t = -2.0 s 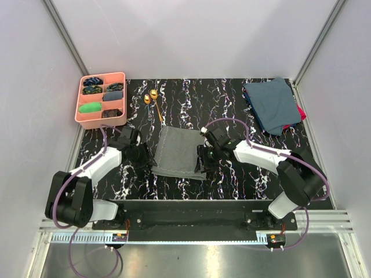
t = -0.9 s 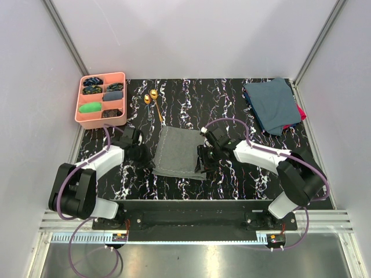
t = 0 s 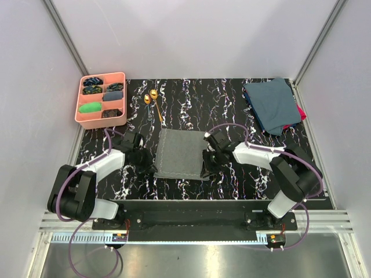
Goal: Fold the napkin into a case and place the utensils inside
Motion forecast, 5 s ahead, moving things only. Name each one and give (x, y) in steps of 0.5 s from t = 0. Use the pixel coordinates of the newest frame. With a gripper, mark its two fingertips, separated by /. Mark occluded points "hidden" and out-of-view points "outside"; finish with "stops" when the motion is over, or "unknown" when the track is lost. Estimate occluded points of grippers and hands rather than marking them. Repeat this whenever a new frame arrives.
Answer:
grey cloth napkin: (183, 154) (183, 154) (184, 154) (184, 154) (184, 154) (184, 154) (189, 156) (193, 164) stops
robot's left gripper: (157, 170)/(157, 170) (155, 171)/(158, 169) (161, 156)/(163, 155) (166, 136)/(167, 135) (163, 136)/(164, 135) (163, 140)/(166, 138) (174, 168)/(176, 167) (170, 167)/(176, 164) (156, 155)/(160, 153) (156, 159)/(159, 156) (155, 159)/(158, 156)
robot's right gripper: (202, 176)/(203, 176) (203, 175)/(204, 175) (206, 176)/(207, 176) (203, 137)/(207, 138) (206, 133)/(208, 134) (208, 138)/(215, 139) (203, 164)/(211, 164) (195, 181)/(203, 177) (181, 186)/(184, 184) (177, 199)/(181, 193) (181, 197)/(183, 193)

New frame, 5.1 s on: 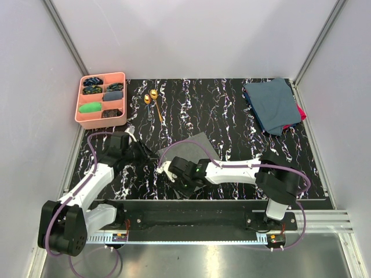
grey cloth napkin: (192, 165) (192, 165) (192, 165) (192, 165) (192, 165) (192, 165) (192, 165) (191, 162) (190, 151) (192, 152) (198, 156)
robot's left gripper: (155, 159)/(158, 157) (156, 160)/(159, 158) (157, 161)/(160, 158) (159, 161)/(161, 159) (162, 146)/(165, 144) (159, 141)/(164, 138) (156, 147)/(159, 145) (151, 151)/(153, 150) (150, 145)/(152, 143) (162, 157)/(163, 156) (166, 173)/(168, 172)
robot's right gripper: (182, 196)/(183, 194) (183, 189)/(183, 189) (198, 156)/(198, 156) (200, 142)/(200, 142) (201, 141)/(201, 141) (207, 136)/(215, 134) (227, 179)/(228, 179) (219, 175)/(219, 175) (224, 123)/(226, 124) (219, 139)/(225, 140) (213, 149)/(219, 150)

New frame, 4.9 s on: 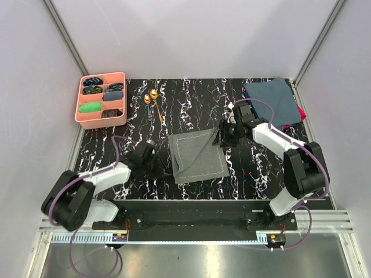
robot's left gripper: (168, 174)/(170, 173) (173, 164)/(173, 164) (176, 171)/(176, 171) (176, 175)/(176, 175) (176, 173)/(176, 173) (178, 181)/(178, 181) (174, 181)/(175, 180) (169, 148)/(172, 147) (163, 149)/(168, 148) (163, 145)/(167, 144) (165, 142)/(169, 141)
robot's right gripper: (213, 144)/(220, 146) (208, 152)/(214, 154) (204, 158)/(206, 159) (201, 160)/(203, 161) (200, 160)/(202, 161) (200, 160)/(201, 161) (192, 163)/(196, 164) (190, 158)/(195, 159) (191, 159)/(197, 160) stops

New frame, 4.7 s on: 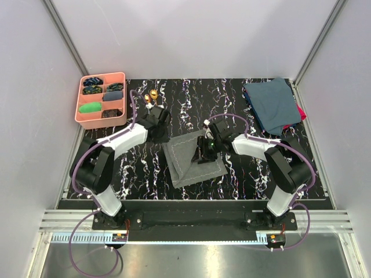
robot's right gripper: (192, 161)/(198, 162) (193, 162)/(198, 163) (193, 162)/(198, 163) (193, 162)/(198, 163) (191, 162)/(195, 163) (176, 167)/(179, 167) (175, 178)/(176, 178) (172, 175)/(174, 175) (170, 182)/(172, 183) (169, 177)/(172, 177) (172, 172)/(175, 172)

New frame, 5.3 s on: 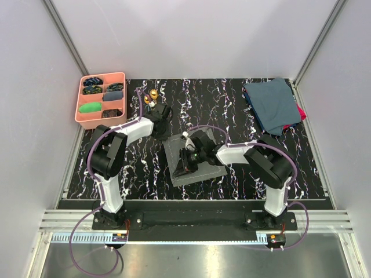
robot's left gripper: (165, 139)/(165, 139) (165, 139)/(165, 139) (165, 139)/(165, 139) (160, 126)/(169, 125) (178, 153)/(178, 153) (179, 170)/(179, 170) (176, 174)/(180, 173) (142, 141)/(154, 133) (124, 151)/(136, 141) (120, 153)/(132, 143) (118, 156)/(130, 145)
robot's right gripper: (174, 175)/(175, 175) (174, 179)/(174, 179) (173, 178)/(174, 178) (183, 146)/(188, 147) (197, 126)/(198, 127) (202, 131)/(203, 131) (205, 128)/(209, 131) (186, 141)/(201, 141) (169, 155)/(179, 153) (172, 157)/(176, 156) (175, 156)/(175, 156)

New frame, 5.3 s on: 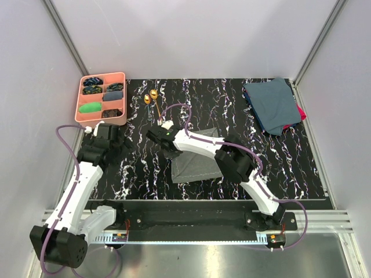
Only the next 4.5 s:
grey cloth napkin: (198, 156) (199, 161) (198, 163) (197, 163) (196, 164) stops
robot's left gripper: (123, 158)/(135, 148) (147, 161)/(158, 150) (160, 161)/(169, 151) (165, 154)/(169, 149) (166, 152)/(166, 152) stops
robot's right gripper: (174, 156)/(174, 156) (176, 164)/(176, 164) (176, 167)/(176, 167) (174, 166)/(174, 166) (174, 174)/(179, 173) (174, 185)/(182, 181) (175, 187)/(180, 184) (176, 188)/(181, 186) (178, 191)/(182, 188) (181, 188)/(181, 188)

